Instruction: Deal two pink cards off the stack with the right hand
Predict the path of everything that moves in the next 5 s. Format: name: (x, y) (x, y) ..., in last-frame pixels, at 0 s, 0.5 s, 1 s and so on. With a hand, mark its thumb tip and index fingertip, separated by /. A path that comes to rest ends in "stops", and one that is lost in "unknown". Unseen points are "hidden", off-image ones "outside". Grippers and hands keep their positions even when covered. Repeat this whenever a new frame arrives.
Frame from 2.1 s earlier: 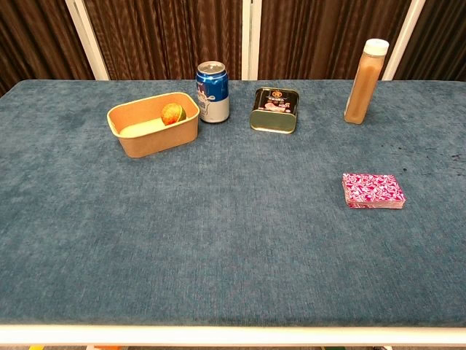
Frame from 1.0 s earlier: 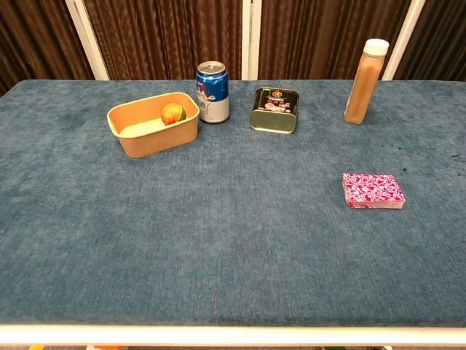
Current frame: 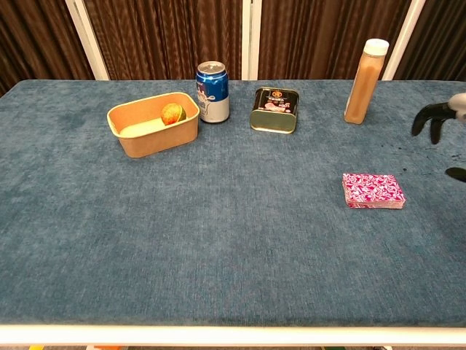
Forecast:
pink patterned card: (373, 187) (373, 187) (373, 187) (373, 188) (373, 189) (373, 188) (373, 189) (373, 188) (373, 187) (373, 186) (367, 175)
right robot hand: (447, 172)/(414, 133) (410, 192)/(378, 154) (396, 198)/(364, 159) (387, 205)/(357, 166) (379, 205)/(352, 169) (377, 205)/(353, 174) (377, 207)/(353, 175) (378, 206)/(354, 174) (378, 204)/(355, 174) (377, 202)/(355, 172) (371, 192)/(348, 161)

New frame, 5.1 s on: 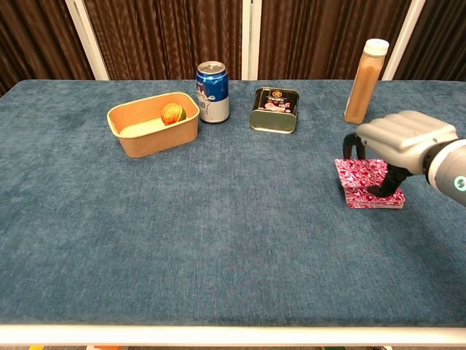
pink patterned card: (366, 173) (314, 174) (293, 185) (289, 189) stops
right robot hand: (369, 190)/(347, 158) (321, 193)/(296, 160) (300, 202)/(274, 171) (305, 196)/(276, 161) (348, 197)/(315, 156) (378, 207)/(344, 164) (381, 210)/(351, 171) (379, 209)/(354, 175) (378, 208)/(355, 176) (378, 206)/(355, 176) (377, 203)/(355, 173)

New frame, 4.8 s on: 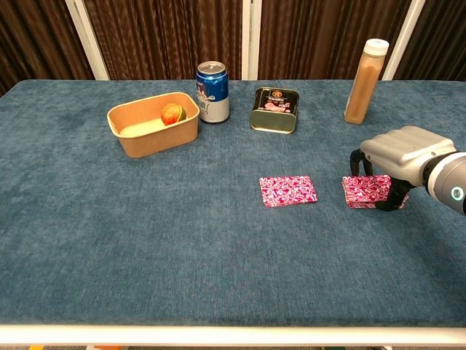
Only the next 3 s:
pink patterned card: (374, 188) (374, 182) (359, 158) (337, 150) (328, 155) stops
right robot hand: (377, 205)/(355, 175) (376, 199)/(354, 169) (361, 174)/(341, 146) (339, 164)/(322, 138) (331, 166)/(313, 139) (335, 160)/(308, 119) outside

